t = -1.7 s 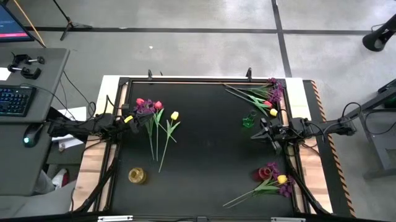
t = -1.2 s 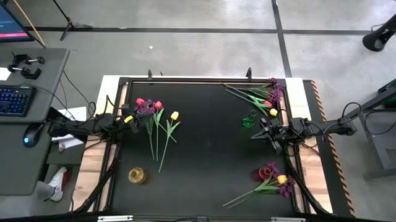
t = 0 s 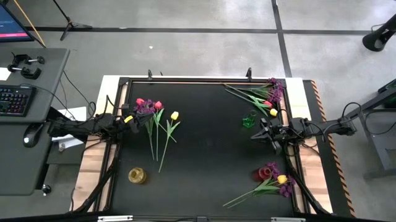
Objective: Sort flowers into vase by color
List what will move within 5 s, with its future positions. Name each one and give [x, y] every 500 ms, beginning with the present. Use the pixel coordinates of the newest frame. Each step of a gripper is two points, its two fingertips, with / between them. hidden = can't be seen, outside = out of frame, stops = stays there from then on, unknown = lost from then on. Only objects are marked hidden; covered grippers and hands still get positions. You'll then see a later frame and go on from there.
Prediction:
right gripper: [251, 138]/[262, 119] [251, 138]/[262, 119] [251, 138]/[262, 119] [251, 138]/[262, 119] [251, 138]/[262, 119] [251, 138]/[262, 119] [251, 138]/[262, 119] [251, 138]/[262, 119] [251, 138]/[262, 119] [255, 133]/[266, 117] [259, 118]/[269, 105]

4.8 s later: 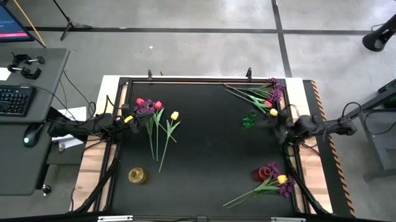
right gripper: [262, 126]/[272, 113] [255, 104]/[266, 94] [234, 95]/[241, 87] [233, 95]/[242, 87] [234, 93]/[244, 87] [234, 98]/[242, 90] [235, 98]/[242, 91] [236, 96]/[244, 91] [245, 100]/[252, 93] [256, 107]/[260, 97] [256, 107]/[260, 100]

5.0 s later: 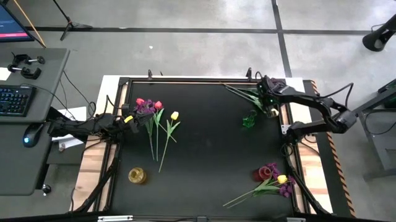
yellow tulip: [257, 102] [256, 103] [255, 103] [253, 84] [262, 78] [273, 77] [266, 80] [262, 86] [256, 97] stops
right gripper: [256, 107]/[260, 100] [257, 106]/[259, 102] [255, 104]/[257, 102] [253, 84]/[255, 81] [261, 82]/[261, 78] [270, 85]/[270, 81] [263, 88]/[264, 84] [260, 93]/[260, 89] [254, 104]/[255, 97] [249, 119]/[249, 106] [230, 133]/[230, 121]

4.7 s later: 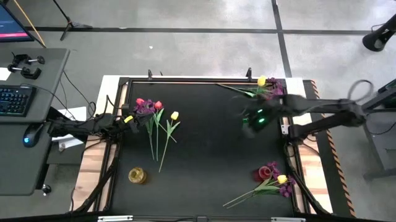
yellow tulip: [170, 132] [170, 132] [170, 132] [170, 132] [170, 132] [171, 131] [185, 109] [200, 88] [218, 84] [237, 84] [253, 84]
left gripper: [153, 113]/[152, 116] [152, 112]/[152, 115] [150, 110]/[150, 114] [161, 124]/[161, 133] [167, 129]/[168, 136] [170, 131]/[174, 134] [185, 110]/[187, 113] [200, 89]/[201, 92] [218, 85]/[218, 88] [236, 85]/[237, 88] [252, 85]/[253, 87]
right gripper: [243, 126]/[243, 113] [221, 138]/[222, 126] [235, 136]/[236, 123] [246, 132]/[246, 120] [248, 130]/[248, 118] [249, 128]/[249, 116] [255, 111]/[257, 101] [262, 94]/[265, 86] [262, 90]/[266, 80] [261, 88]/[266, 77] [260, 87]/[265, 75]

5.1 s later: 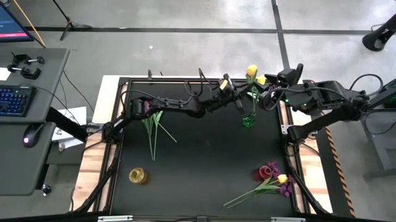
yellow tulip: [252, 83] [254, 89] [253, 102] [251, 102] stops
left gripper: [252, 84]/[252, 86] [254, 89]/[255, 92] [254, 96]/[256, 100] [248, 88]/[249, 99] [225, 78]/[226, 88] [218, 80]/[219, 90] [212, 83]/[213, 92] [194, 90]/[195, 99] [191, 92]/[191, 99] stops
right gripper: [260, 87]/[265, 75] [260, 87]/[265, 74] [260, 85]/[266, 73] [263, 76]/[274, 69] [260, 83]/[270, 75] [258, 117]/[262, 103] [255, 152]/[254, 131] [244, 200]/[246, 183] [244, 201]/[244, 189] [245, 199]/[245, 189] [246, 196]/[245, 190]

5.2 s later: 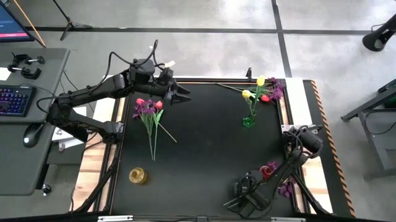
yellow tulip: [264, 187] [262, 185] [260, 184] [258, 180] [256, 176] [256, 174] [253, 175] [246, 180] [239, 185] [235, 187] [235, 187]
red glass vase: [264, 173] [262, 172] [260, 170] [254, 166] [247, 161] [246, 161] [246, 161] [244, 162] stops
purple flower sprig: [275, 184] [274, 183] [273, 182] [267, 177] [261, 172] stops
right gripper: [247, 195]/[245, 190] [245, 190]/[244, 187] [245, 190]/[244, 187] [249, 189]/[247, 186] [254, 186]/[250, 184] [256, 186]/[249, 184] [253, 190]/[242, 186] [245, 193]/[236, 187] [238, 196]/[230, 187] [231, 198]/[224, 188] [225, 198]/[220, 189]

